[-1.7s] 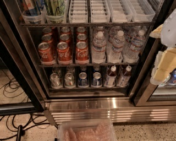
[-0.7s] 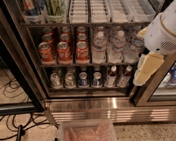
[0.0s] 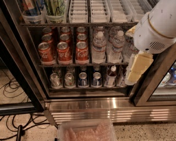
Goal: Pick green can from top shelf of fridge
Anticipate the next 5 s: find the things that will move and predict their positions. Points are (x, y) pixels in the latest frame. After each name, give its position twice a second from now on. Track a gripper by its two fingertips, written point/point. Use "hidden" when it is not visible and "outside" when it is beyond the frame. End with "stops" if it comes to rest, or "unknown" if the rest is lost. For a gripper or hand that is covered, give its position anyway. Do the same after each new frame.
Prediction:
robot gripper: (128, 83)/(126, 34) (109, 79)/(115, 31) (94, 74)/(106, 27) (82, 67)/(99, 22) (73, 62)/(97, 18) (57, 51)/(87, 8) (46, 46)/(76, 5) (47, 46)/(78, 4) (40, 42)/(78, 5) (36, 36)/(80, 7) (41, 32)/(87, 7)

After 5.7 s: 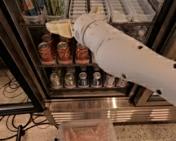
robot gripper: (47, 26)/(98, 6) (40, 22)/(83, 5) (35, 20)/(75, 4) (35, 21)/(73, 4) (37, 23)/(76, 5) (35, 18)/(72, 1) (31, 12)/(67, 0) (29, 8)/(64, 0) (32, 7)/(68, 0) (36, 6)/(71, 0) (38, 5)/(71, 0)

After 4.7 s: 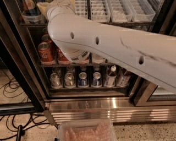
green can: (55, 10) (55, 10) (55, 10) (55, 10) (55, 10) (55, 10) (55, 9) (53, 4) hidden hidden (62, 10)
robot gripper: (38, 5)/(71, 0) (39, 5)/(71, 0) (41, 6)/(70, 0) (43, 6)/(66, 0) (43, 6)/(65, 1) (42, 6)/(65, 0) (42, 5)/(65, 0) (40, 1)/(63, 0) (41, 0)/(64, 0) (46, 2)/(69, 0) (51, 8)/(74, 1)

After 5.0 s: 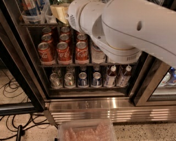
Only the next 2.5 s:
green can: (62, 10) (73, 13) (76, 15) (73, 21) (71, 34) (70, 47)
robot gripper: (51, 8)/(74, 1) (62, 14)/(86, 5) (64, 18)/(88, 7) (62, 25)/(85, 12) (60, 39)/(85, 24) (58, 54)/(84, 37)

